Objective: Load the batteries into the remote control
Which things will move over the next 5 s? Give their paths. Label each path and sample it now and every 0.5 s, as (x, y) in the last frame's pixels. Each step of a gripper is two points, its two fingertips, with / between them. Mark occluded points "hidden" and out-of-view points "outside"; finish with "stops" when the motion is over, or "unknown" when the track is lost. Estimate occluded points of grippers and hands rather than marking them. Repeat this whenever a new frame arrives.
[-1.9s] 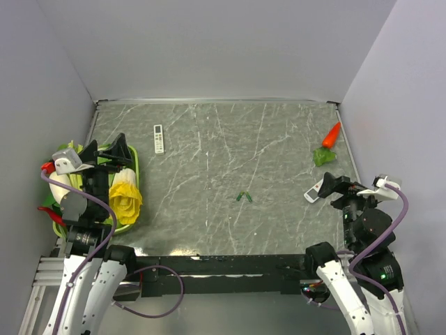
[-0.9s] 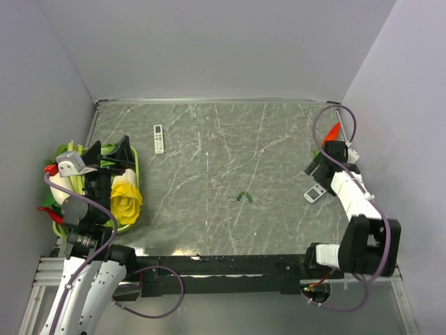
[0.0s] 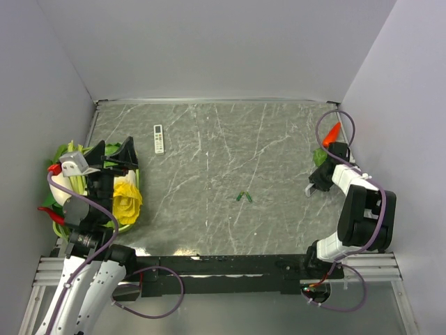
white remote control: (316, 184) (307, 181) (271, 165) (236, 174) (219, 189) (211, 193) (205, 191) (201, 188) (201, 185) (204, 178) (208, 174)
white battery cover: hidden (311, 172) (271, 155) (234, 164) (214, 179) (206, 184) (200, 182) (195, 180) (195, 177) (199, 170) (203, 166)
robot's left gripper: (104, 141)/(130, 137) (110, 141)/(135, 138) (152, 143)/(172, 145) (191, 163)/(201, 171) (210, 172)/(217, 184) (215, 182)/(216, 184) (201, 175)/(204, 176) (196, 173)/(199, 173) (196, 171)/(199, 171) (201, 179)/(212, 178) (211, 187)/(219, 187)
robot's right gripper: (312, 183)/(317, 187) (305, 182)/(307, 184) (270, 166)/(272, 166) (237, 180)/(238, 178) (221, 197)/(221, 195) (219, 203)/(218, 200) (214, 206)/(220, 186) (204, 210)/(217, 190) (205, 204)/(212, 193) (206, 200)/(215, 190) (208, 196)/(217, 187)

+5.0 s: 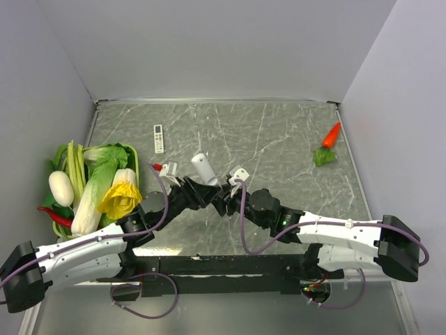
white remote control: (208, 174) (209, 173) (206, 177) (214, 186) (217, 192) (217, 193) (217, 194) (217, 196) (216, 197) (214, 198) (212, 199)
white battery cover: (203, 166) (204, 165) (203, 169) (214, 179) (218, 185) (219, 186) (218, 187) (218, 189) (217, 190) (215, 190) (213, 190)
robot's left gripper: (211, 187)/(219, 187) (215, 185)/(218, 185) (210, 192)/(213, 193) (215, 202)/(218, 204) (217, 208)/(219, 210) (217, 209)/(220, 211) (216, 210)/(218, 212) (215, 211)/(218, 213) (213, 212)/(216, 214) stops
robot's right gripper: (208, 196)/(217, 187) (208, 195)/(218, 186) (217, 197)/(234, 176) (219, 203)/(230, 176) (217, 200)/(224, 177) (218, 197)/(222, 180) (218, 195)/(221, 182) (219, 193)/(220, 185) (221, 187)/(221, 187) (222, 184)/(222, 184) (222, 188)/(224, 180)

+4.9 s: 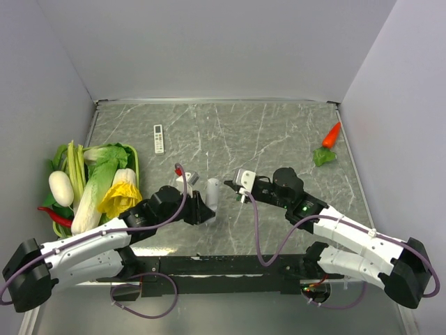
white remote control: (212, 199) (214, 201) (214, 202) (215, 202) (214, 203) (213, 204) (213, 204) (204, 199) (192, 187) (186, 175) (182, 165)
white battery cover: (213, 190) (214, 191) (215, 191) (215, 191) (215, 193) (215, 193) (215, 193) (223, 184) (235, 182) (244, 198) (250, 218)
robot's left gripper: (210, 212)/(213, 213) (212, 214)/(215, 216) (212, 214)/(215, 215) (212, 215)/(215, 216) (212, 215)/(215, 216) (211, 216)/(214, 218) (210, 216)/(213, 217) (208, 213)/(211, 213) (192, 202)/(196, 202) (179, 176)/(183, 176) (183, 172)/(186, 173)
robot's right gripper: (224, 182)/(224, 182) (219, 199)/(221, 185) (218, 199)/(220, 185) (217, 196)/(219, 182) (216, 198)/(218, 186) (217, 191)/(217, 190) (219, 189)/(219, 189) (223, 182)/(223, 182) (241, 172)/(241, 172) (257, 199)/(257, 199) (262, 217)/(264, 217)

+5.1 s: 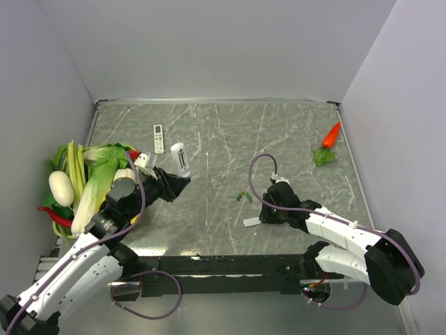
white remote control: (182, 163) (191, 186) (194, 192) (193, 192) (193, 193) (193, 193) (193, 194) (193, 195) (193, 194) (198, 193) (207, 193)
green battery: (249, 197) (249, 197) (249, 197) (249, 197) (249, 197) (249, 197) hidden hidden hidden (229, 177) (224, 182)
robot's left gripper: (185, 177)/(188, 179) (195, 199)/(197, 201) (198, 204)/(199, 206) (197, 204)/(198, 206) (197, 205)/(198, 206) (197, 205)/(198, 207) (196, 206)/(198, 208) (196, 206)/(198, 208) (196, 206)/(198, 208) (200, 204)/(202, 205) (212, 207)/(213, 208)
robot's right gripper: (260, 217)/(267, 218) (252, 200)/(273, 197) (249, 183)/(264, 179) (241, 187)/(250, 185) (237, 193)/(243, 192) (235, 196)/(244, 194) (246, 195)/(253, 193) (248, 198)/(251, 197) (250, 200)/(250, 200) (240, 188)/(240, 188) (222, 183)/(222, 183)

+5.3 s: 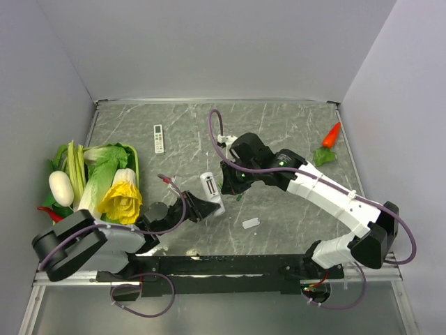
white remote control: (213, 193) (219, 193) (222, 196) (224, 198) (223, 197) (224, 198) (224, 199) (224, 200) (223, 203) (222, 200) (220, 196)
green battery: (220, 186) (218, 186) (220, 188) (221, 189) (220, 188) (221, 189) hidden hidden (222, 197) (219, 192) (217, 188)
robot's left gripper: (217, 204)/(219, 204) (225, 204)/(227, 204) (226, 205)/(228, 205) (229, 210)/(230, 210) (228, 208)/(230, 208) (229, 209)/(231, 209) (229, 209)/(231, 209) (230, 209)/(231, 209) (229, 214)/(230, 213) (228, 210)/(229, 210) (227, 207)/(227, 206)
robot's right gripper: (224, 191)/(224, 191) (223, 194)/(223, 194) (223, 195)/(223, 195) (223, 195)/(223, 195) (224, 195)/(224, 195) (224, 195)/(224, 195) (222, 195)/(224, 194) (220, 196)/(226, 194) (218, 192)/(227, 187) (224, 194)/(229, 183) (224, 206)/(222, 192)

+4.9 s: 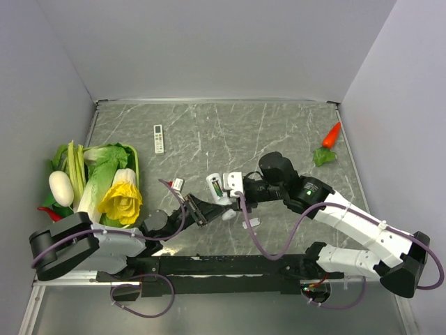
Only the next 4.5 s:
robot's right gripper: (225, 206)/(224, 191) (220, 201)/(218, 191) (219, 196)/(217, 186) (216, 196)/(214, 187) (216, 195)/(215, 186) (215, 192)/(214, 182) (218, 194)/(216, 181) (216, 194)/(215, 182) (217, 191)/(217, 180) (213, 194)/(218, 183)

